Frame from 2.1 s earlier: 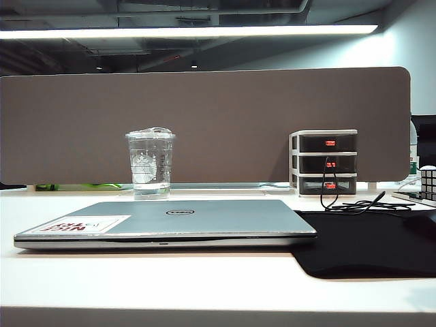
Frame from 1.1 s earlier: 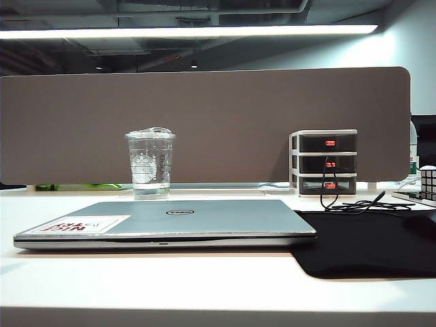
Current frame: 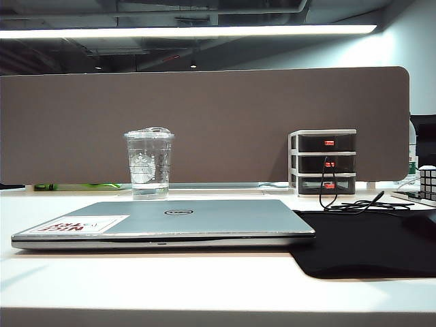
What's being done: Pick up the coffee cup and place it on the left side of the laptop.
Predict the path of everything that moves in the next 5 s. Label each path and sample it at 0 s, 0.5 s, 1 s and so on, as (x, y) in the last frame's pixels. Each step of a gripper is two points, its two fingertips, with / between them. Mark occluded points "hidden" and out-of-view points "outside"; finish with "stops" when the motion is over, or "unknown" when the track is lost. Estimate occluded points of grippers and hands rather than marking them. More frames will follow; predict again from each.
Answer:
clear plastic lidded coffee cup: (150, 163) (150, 163) (150, 163) (150, 163) (150, 163) (150, 163) (150, 163) (150, 163) (147, 161) (117, 145) (62, 140)
robot's left gripper: outside outside outside/(32, 41) (7, 61)/(49, 56) (62, 123)/(94, 120) (105, 143)/(130, 141) (133, 165)/(157, 164) (147, 164)/(170, 164) (152, 158)/(166, 158) (120, 135)/(133, 133) (60, 123)/(79, 119)

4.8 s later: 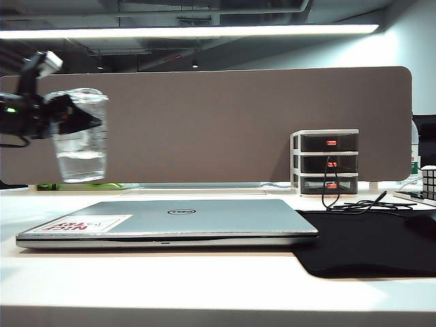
clear plastic lidded coffee cup: (78, 134) (30, 153) (6, 162) (1, 174) stops
robot's left gripper: (81, 123)/(98, 120) (18, 138)/(40, 135) outside/(22, 149) outside/(14, 162) outside/(18, 169) outside/(1, 187) outside outside outside outside outside

